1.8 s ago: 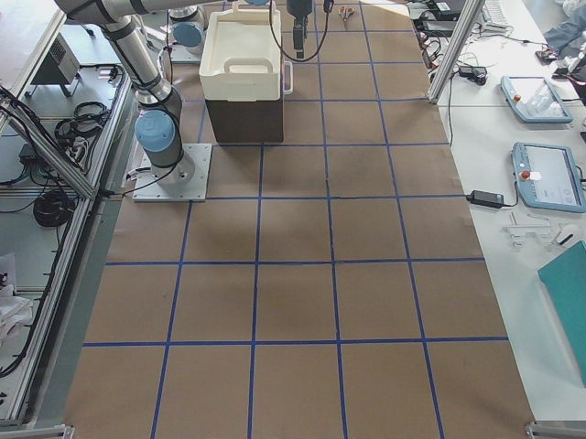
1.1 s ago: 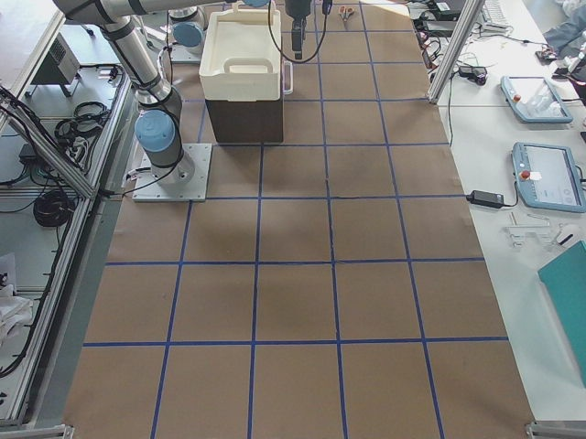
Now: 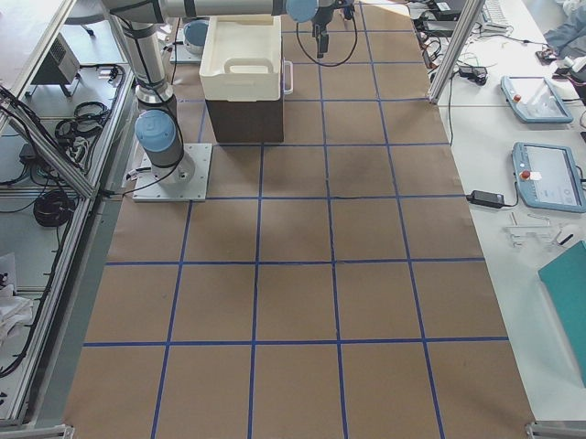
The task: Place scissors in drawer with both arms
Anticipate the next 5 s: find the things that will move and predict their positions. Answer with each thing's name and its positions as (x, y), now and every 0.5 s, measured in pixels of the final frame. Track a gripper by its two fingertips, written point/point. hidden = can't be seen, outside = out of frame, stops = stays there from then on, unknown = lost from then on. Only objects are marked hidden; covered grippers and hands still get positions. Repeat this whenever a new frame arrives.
robot's left gripper: outside outside outside outside (351, 3)/(335, 6) (352, 12)/(335, 13) (353, 16)/(337, 17) (352, 19)/(336, 20) (351, 20)/(338, 20) (348, 20)/(342, 20) (349, 17)/(343, 17)
robot's right gripper: (315, 39)/(320, 58) (309, 36)/(328, 49) (302, 51)/(325, 57) (305, 64)/(328, 66) (303, 70)/(324, 74) (296, 73)/(316, 80) (291, 77)/(311, 84) (291, 78)/(309, 85) (288, 80)/(306, 87) (292, 84)/(302, 87) (299, 85)/(307, 87)

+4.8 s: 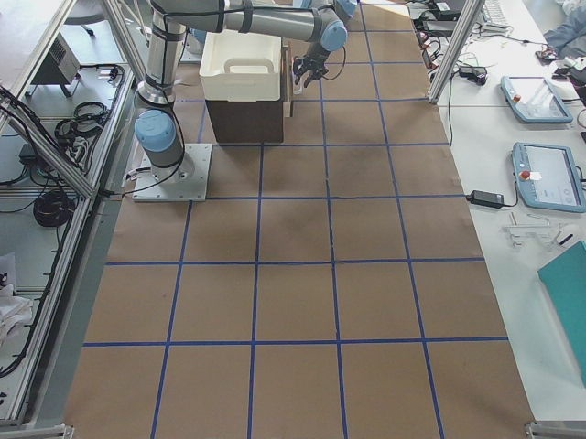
wooden drawer with white handle: (272, 83) (281, 83) (290, 83) (298, 83) (304, 83) stops
robot's left gripper: (348, 19)/(342, 19) (350, 15)/(344, 15) (351, 10)/(346, 10) (351, 5)/(345, 4) outside (348, 1)/(342, 0) (344, 2)/(337, 2) (340, 10)/(333, 9) (332, 24)/(325, 24) (318, 44)/(310, 44) (308, 61)/(300, 61)
robot's right gripper: (296, 85)/(304, 87) (305, 83)/(313, 85) (314, 84)/(323, 86) (324, 85)/(333, 86) (332, 86)/(340, 86) (336, 88)/(344, 88) (340, 86)/(348, 86) (343, 78)/(354, 78) (324, 58)/(350, 63) (303, 46)/(326, 58) (297, 37)/(309, 53)

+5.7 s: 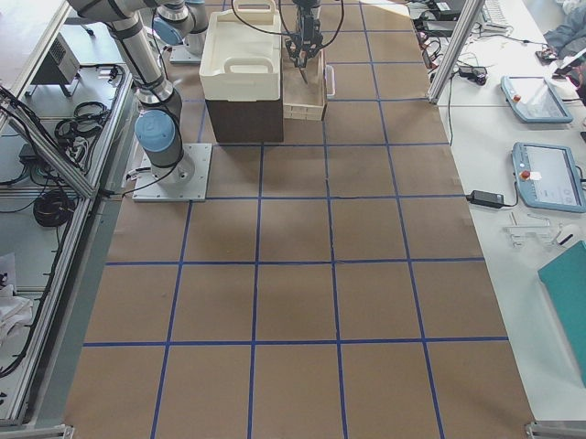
robot's left gripper: (304, 67)/(297, 67) (309, 65)/(293, 65) (319, 50)/(296, 52) (328, 21)/(307, 27) outside/(316, 5) outside outside outside outside stops

